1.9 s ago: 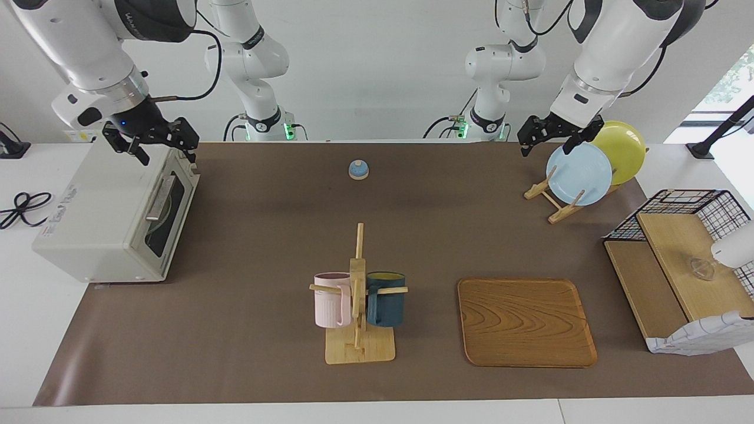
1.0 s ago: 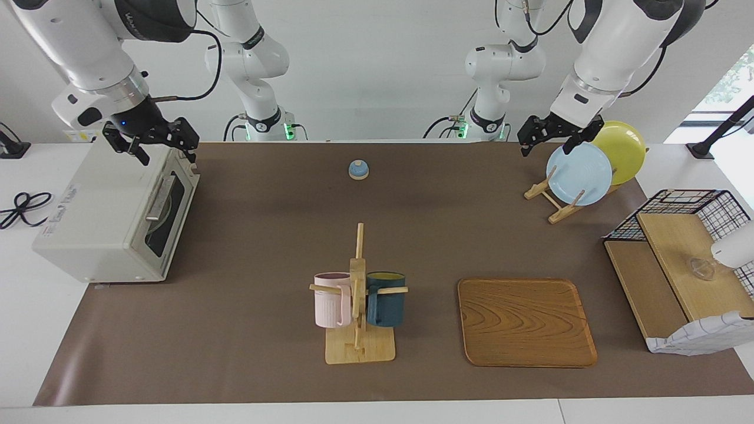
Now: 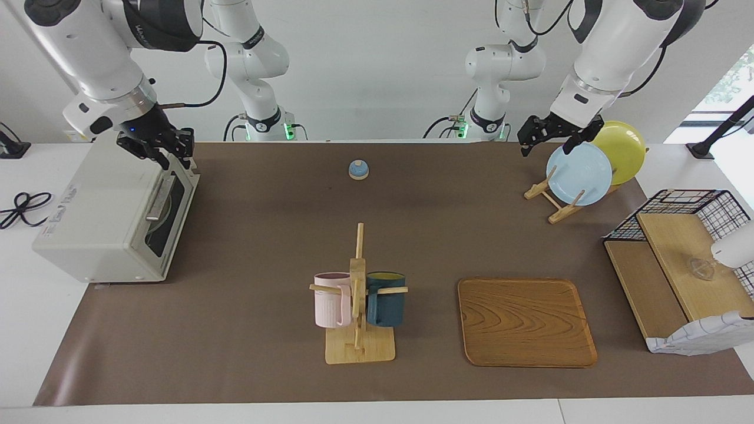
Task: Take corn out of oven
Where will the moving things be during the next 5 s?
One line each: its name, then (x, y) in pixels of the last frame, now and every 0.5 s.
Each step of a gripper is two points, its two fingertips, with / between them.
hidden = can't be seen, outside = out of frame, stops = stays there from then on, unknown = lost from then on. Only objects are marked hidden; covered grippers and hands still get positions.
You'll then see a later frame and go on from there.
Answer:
oven door with glass window: (167, 214) (167, 214) (167, 214) (167, 214) (167, 214) (167, 214) (167, 214) (168, 214) (181, 214) (192, 219) (201, 224)
robot's right gripper: (166, 166)/(187, 166) (174, 173)/(174, 173) (158, 185)/(158, 185) (155, 190)/(155, 191) (158, 196)/(158, 196) (162, 198)/(163, 198) (159, 196)/(159, 196) (159, 197)/(160, 197) (187, 203)/(187, 203) (216, 218)/(216, 218) (229, 231)/(229, 231)

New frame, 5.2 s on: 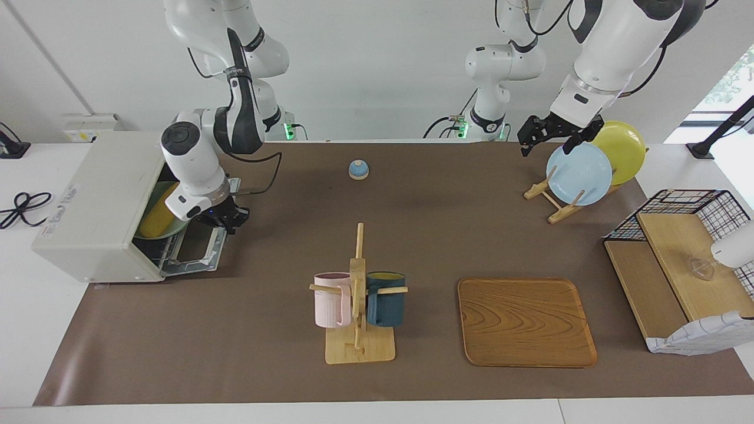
pale green plate: (167, 213) (167, 213) (167, 213) (167, 213) (167, 213) (177, 218) (214, 224) (292, 220) (354, 222) stops
yellow corn cob: (161, 211) (171, 212) (173, 211) (172, 213) (172, 213) (179, 217) (210, 221) (283, 216) (348, 218) stops
robot's left gripper: (527, 153)/(565, 150) (527, 153)/(565, 150) (527, 153)/(565, 150) (527, 153)/(565, 150) (527, 153)/(565, 150) (527, 153)/(565, 150) (527, 153)/(566, 150) (532, 153)/(570, 150) (534, 154)/(572, 151) (534, 155)/(572, 152) (506, 161)/(545, 161)
robot's right gripper: (235, 238)/(236, 238) (242, 247)/(243, 247) (233, 233)/(247, 234) (192, 215)/(205, 217) (193, 217)/(205, 218) (201, 216)/(202, 216) (270, 217)/(271, 217) (354, 223)/(355, 223) (384, 225)/(385, 226) (366, 228)/(380, 231) (293, 225)/(293, 225)

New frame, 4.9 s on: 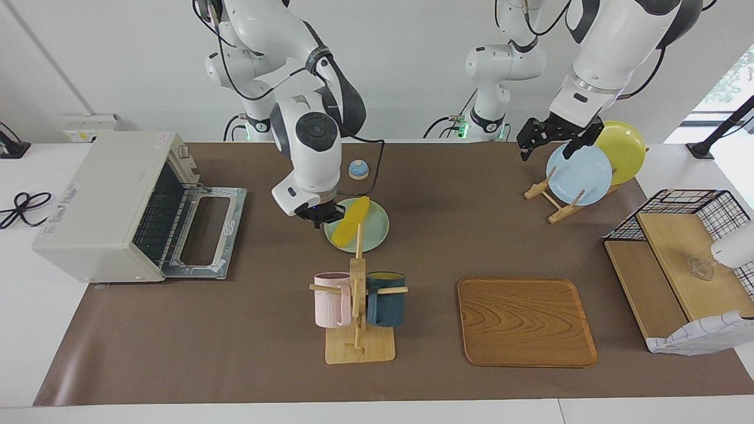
oven door with glass window: (207, 232) (207, 232) (207, 232) (207, 232) (207, 232) (185, 216) (175, 215) (167, 214) stops
yellow corn cob: (351, 221) (358, 224) (355, 224) (356, 225) (356, 225) (355, 225) (369, 226) (404, 232) (498, 262) (519, 296) (528, 318)
robot's left gripper: (516, 159)/(556, 157) (454, 178)/(491, 182) (386, 200)/(420, 205) (341, 213)/(373, 217) (337, 219)/(368, 220) (339, 222)/(368, 222) (349, 229)/(366, 228) (396, 230)/(414, 229) (487, 260)/(506, 259) (511, 305)/(530, 303) (515, 319)/(534, 316)
robot's right gripper: (303, 225)/(303, 225) (259, 232)/(259, 232) (246, 231)/(246, 231) (239, 231)/(239, 231) (237, 228)/(238, 228) (188, 198)/(188, 198) (166, 182)/(166, 182) (169, 163)/(170, 163) (177, 166)/(179, 166) (162, 164)/(195, 164) (154, 159)/(197, 160)

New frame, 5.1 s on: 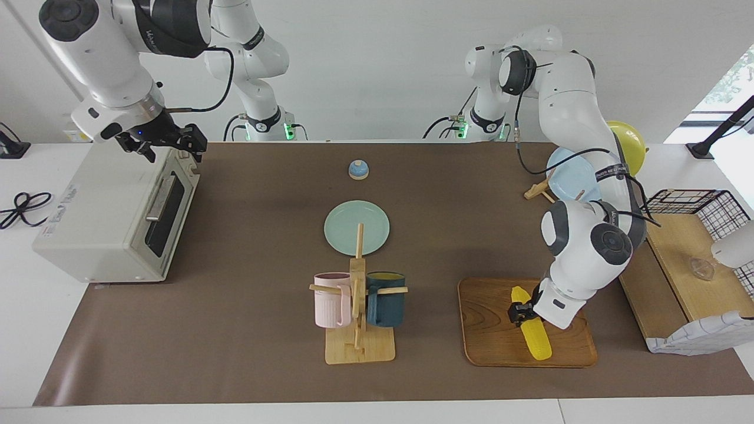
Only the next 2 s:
robot's left gripper: (518, 322)/(537, 319) (518, 322)/(548, 319) (534, 290)/(570, 286) (545, 206)/(583, 202) (538, 150)/(576, 146)

